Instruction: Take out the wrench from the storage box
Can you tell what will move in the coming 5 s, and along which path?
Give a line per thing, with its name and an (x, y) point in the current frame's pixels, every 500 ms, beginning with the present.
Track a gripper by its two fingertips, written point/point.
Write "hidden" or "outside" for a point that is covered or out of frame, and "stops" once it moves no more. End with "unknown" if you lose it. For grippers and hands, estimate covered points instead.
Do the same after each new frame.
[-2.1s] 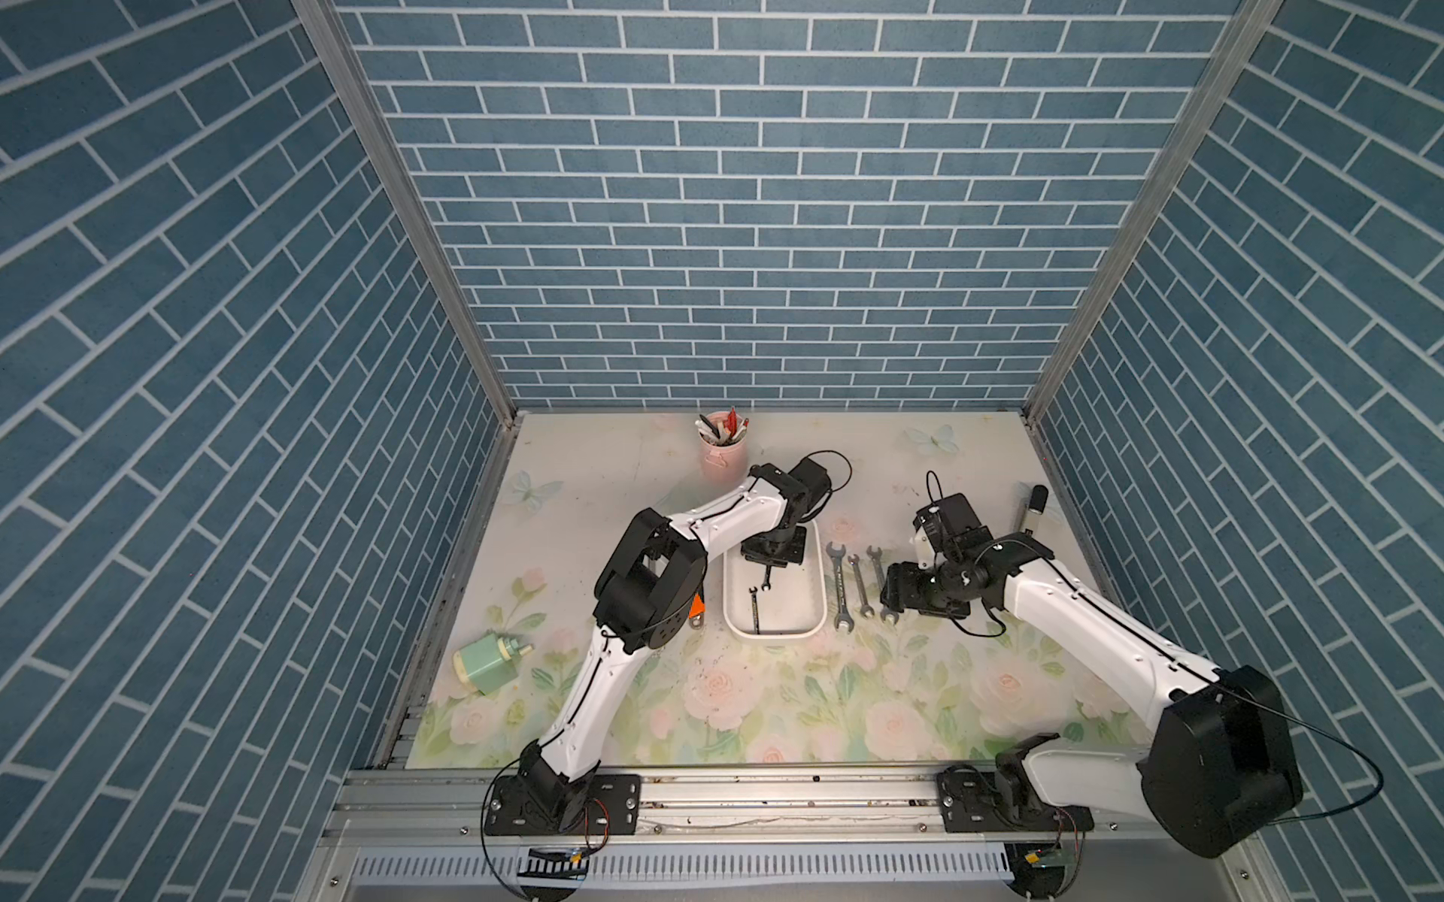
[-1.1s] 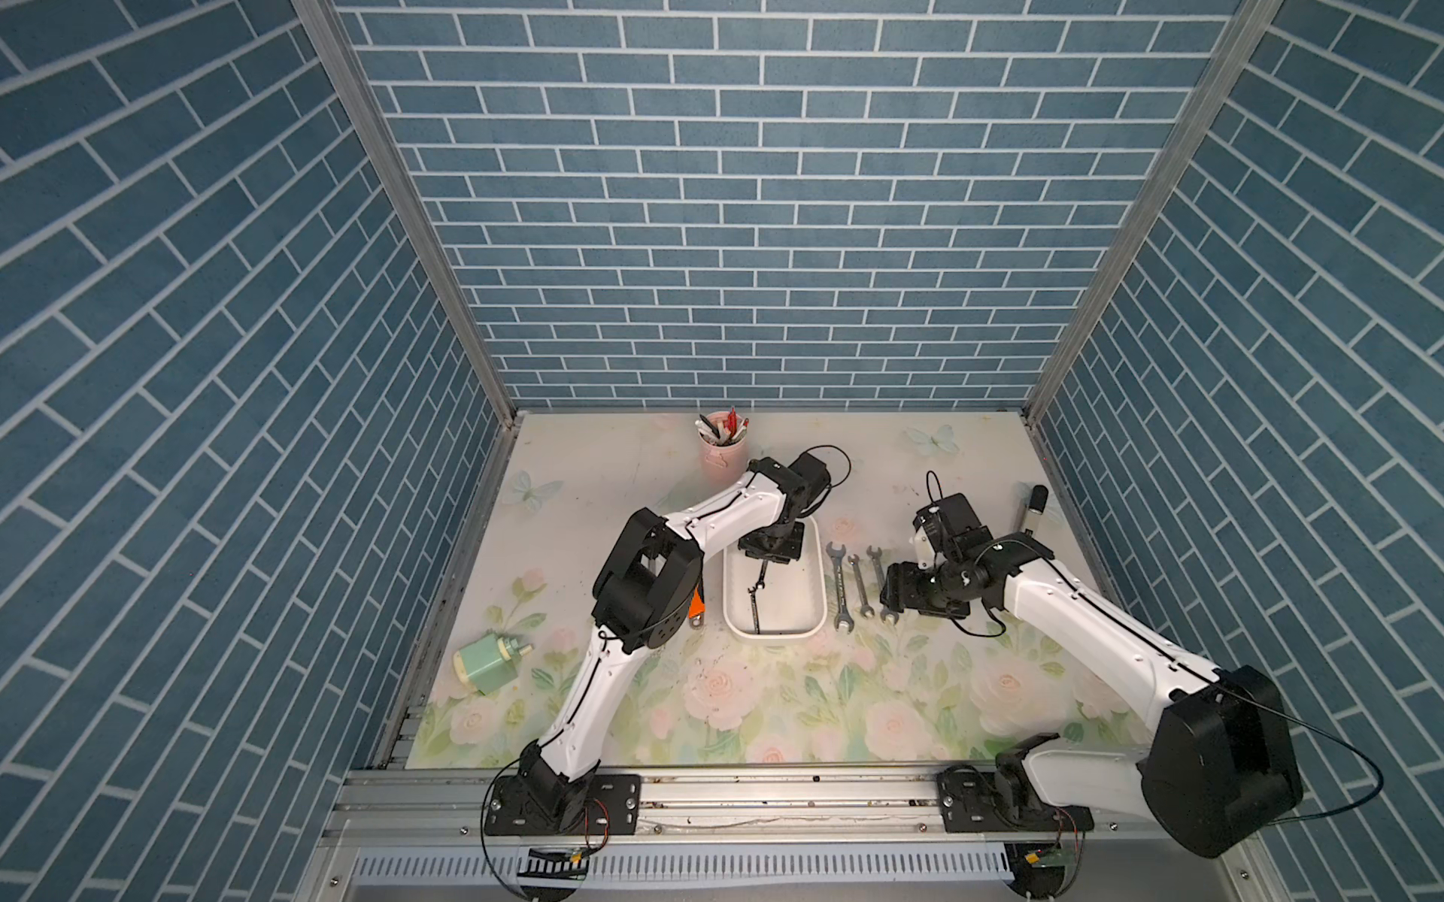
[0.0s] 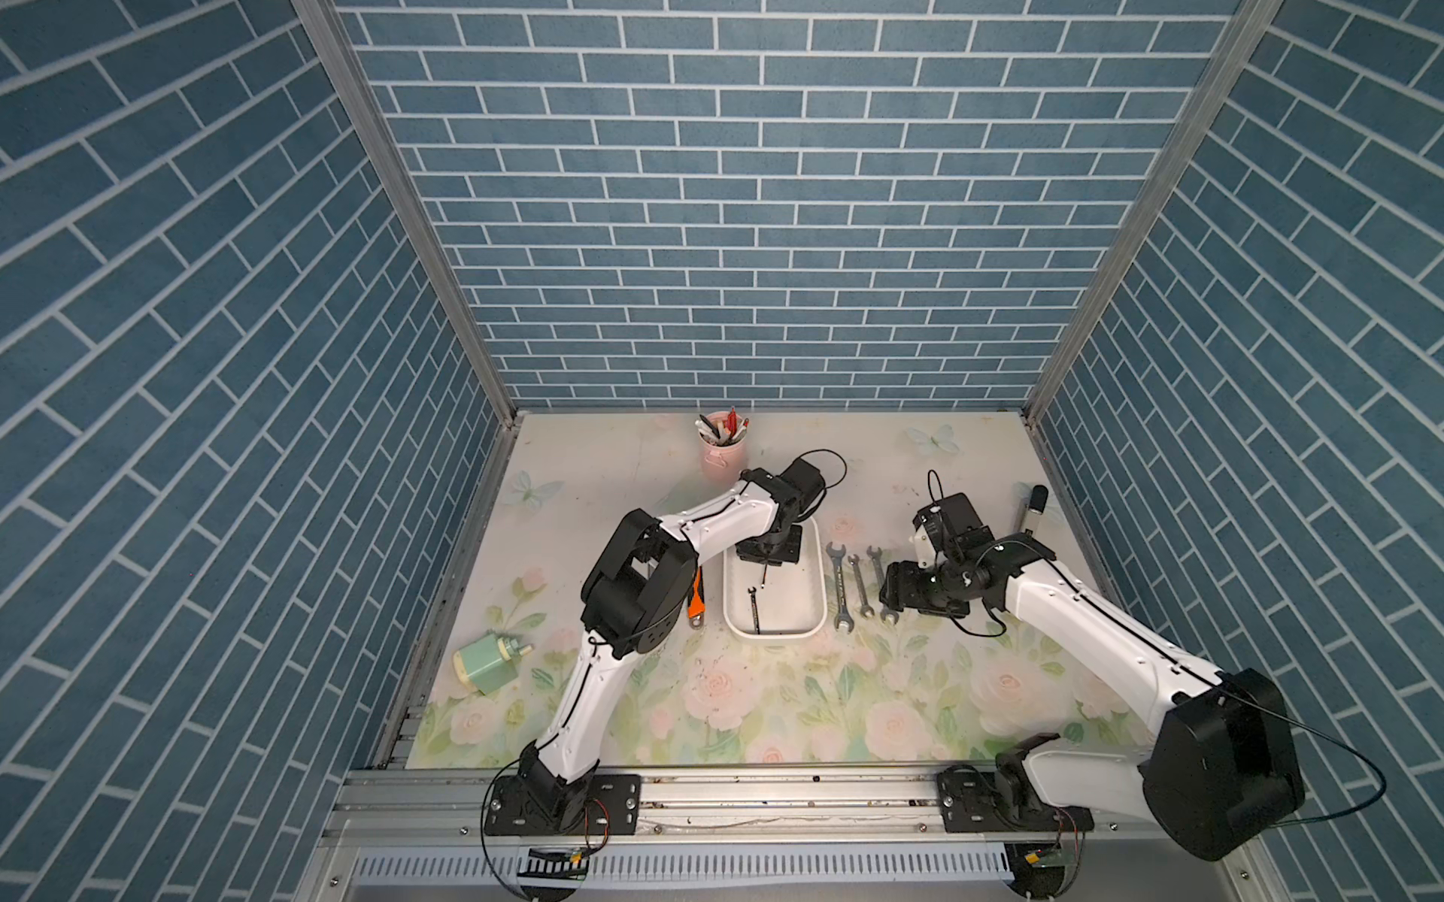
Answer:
slim silver wrench: (769, 557) (769, 557) (768, 557) (745, 552) (667, 539) (637, 564) stops
small dark wrench: (754, 609) (754, 609) (754, 609) (754, 609) (754, 609) (754, 609) (754, 609) (754, 609) (754, 608) (756, 599) (771, 581)
robot's left gripper: (767, 559)/(769, 559) (767, 559)/(769, 559) (768, 558)/(769, 558) (759, 552)/(760, 552) (655, 542)/(657, 542) (631, 560)/(633, 560) (629, 571)/(637, 571) (609, 548)/(638, 542) (597, 529)/(629, 520) stops
robot's right gripper: (882, 597)/(919, 602) (882, 597)/(919, 602) (882, 596)/(919, 602) (881, 595)/(919, 600) (860, 563)/(895, 566) (773, 570)/(808, 565) (748, 590)/(785, 578) (741, 609)/(778, 592) (753, 613)/(776, 601) (756, 590)/(763, 587) (775, 570)/(775, 569)

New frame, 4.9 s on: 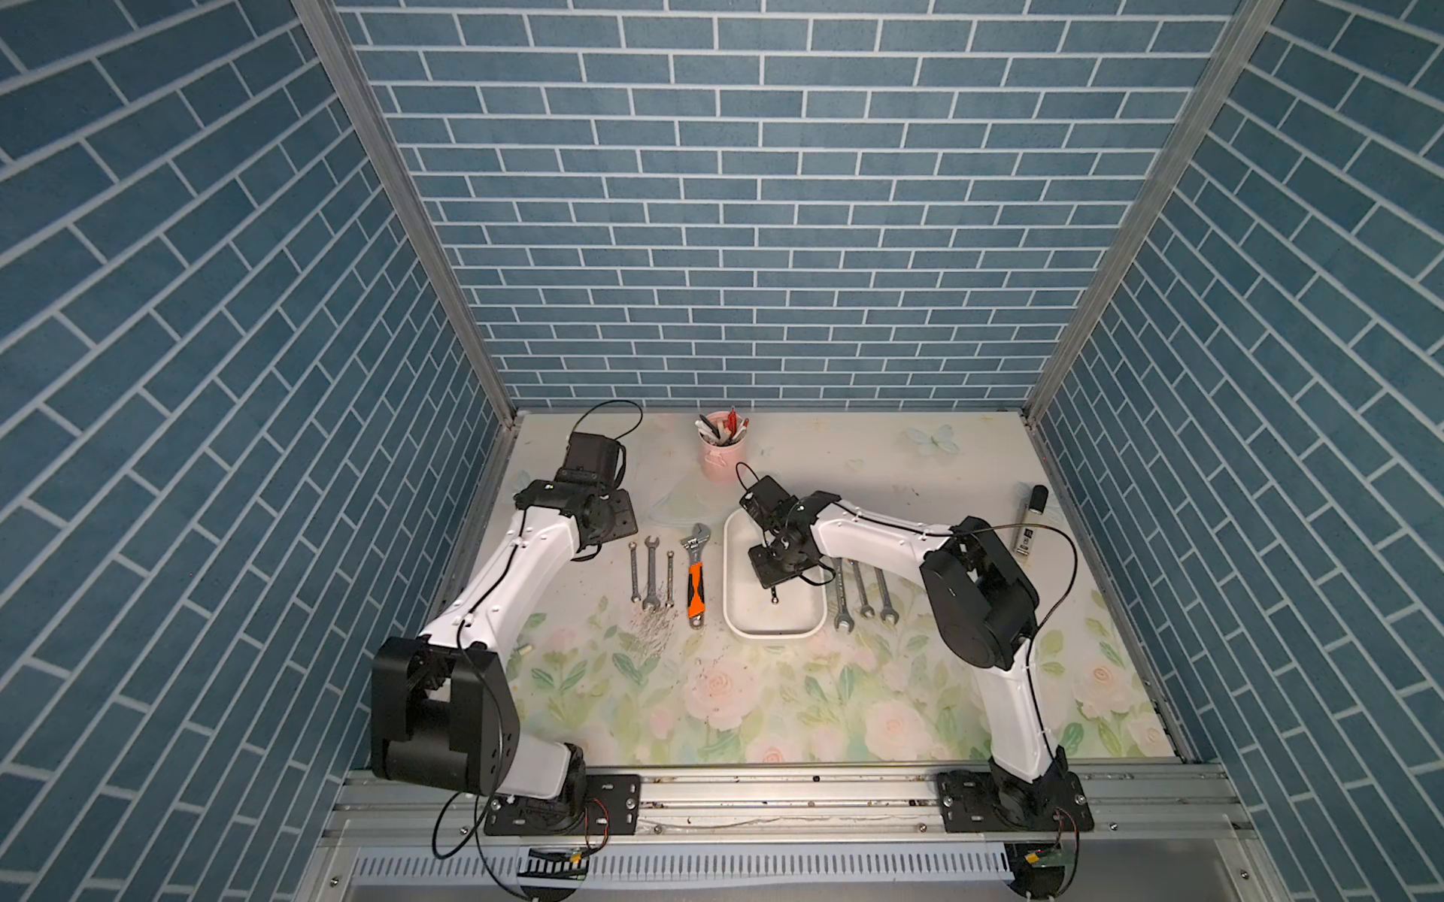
small dark wrench: (769, 582) (776, 577) (774, 573) (776, 575) (776, 575) (783, 577) (797, 557) (848, 553) (898, 580) stops
robot's left gripper: (591, 529)/(624, 520) (591, 530)/(624, 521) (591, 538)/(624, 529) (587, 537)/(621, 528) (587, 537)/(620, 528) (586, 537)/(620, 528) (586, 539)/(619, 529) (586, 539)/(619, 530) (584, 542)/(618, 533) (582, 544)/(617, 534) (541, 500)/(598, 477)
robot's right gripper: (772, 573)/(772, 573) (774, 573)/(785, 569) (768, 574)/(783, 571) (770, 575)/(774, 575) (771, 574)/(774, 573) (779, 573)/(783, 573) (793, 551)/(797, 550) (847, 538)/(851, 538) (898, 582)/(903, 582) (899, 579)/(907, 579) (905, 531)/(958, 532)

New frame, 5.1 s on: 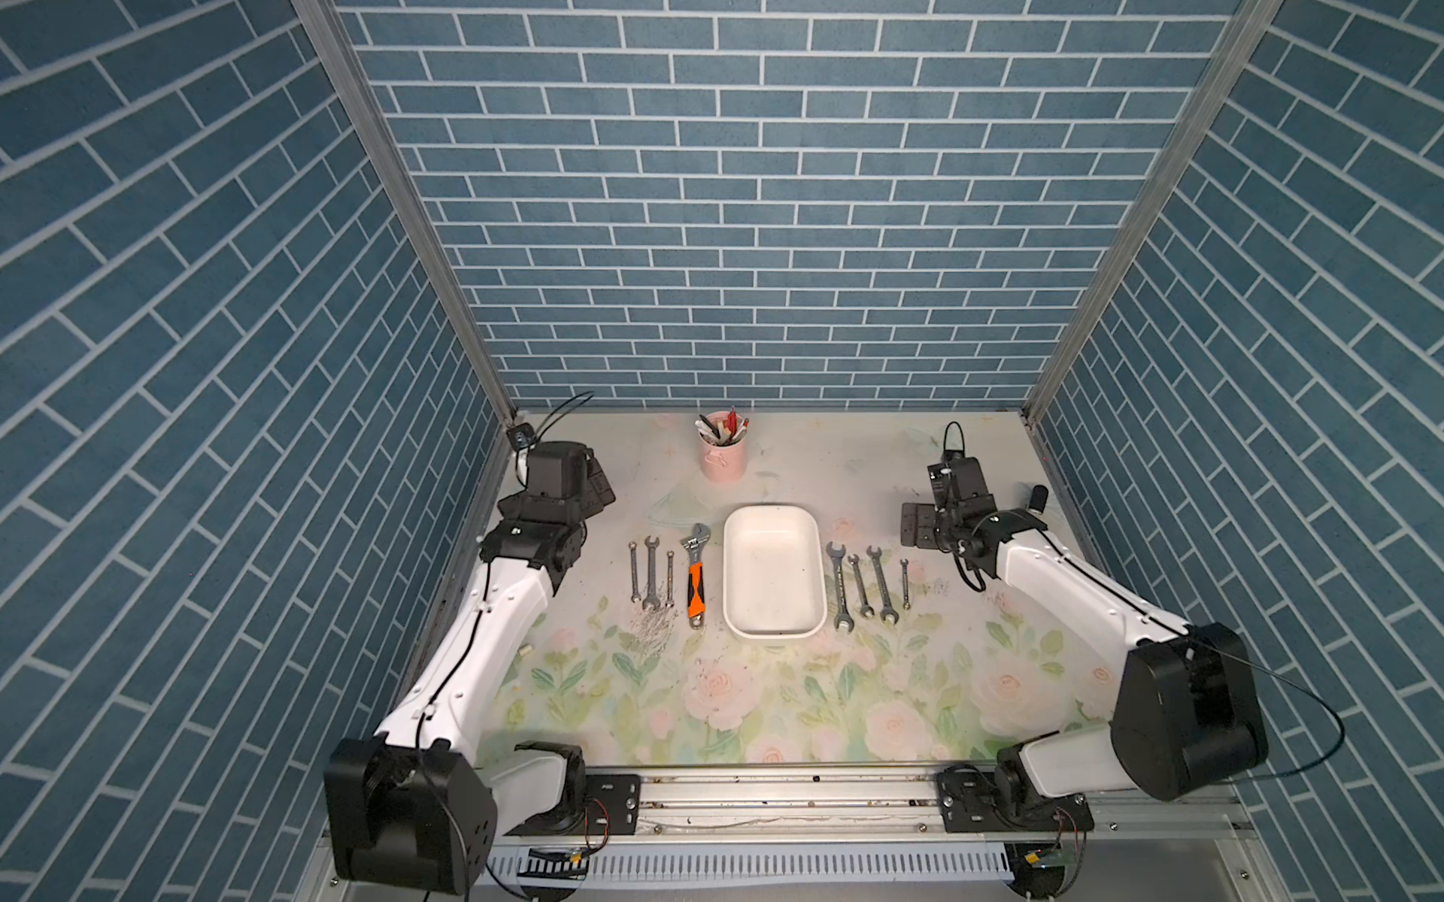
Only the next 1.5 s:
robot's left gripper: (529, 500)/(586, 474) (511, 544)/(565, 517) (536, 533)/(593, 517) (544, 539)/(601, 527)
robot's right gripper: (912, 521)/(970, 524) (960, 532)/(1020, 543) (950, 525)/(1008, 527) (949, 532)/(1008, 533)

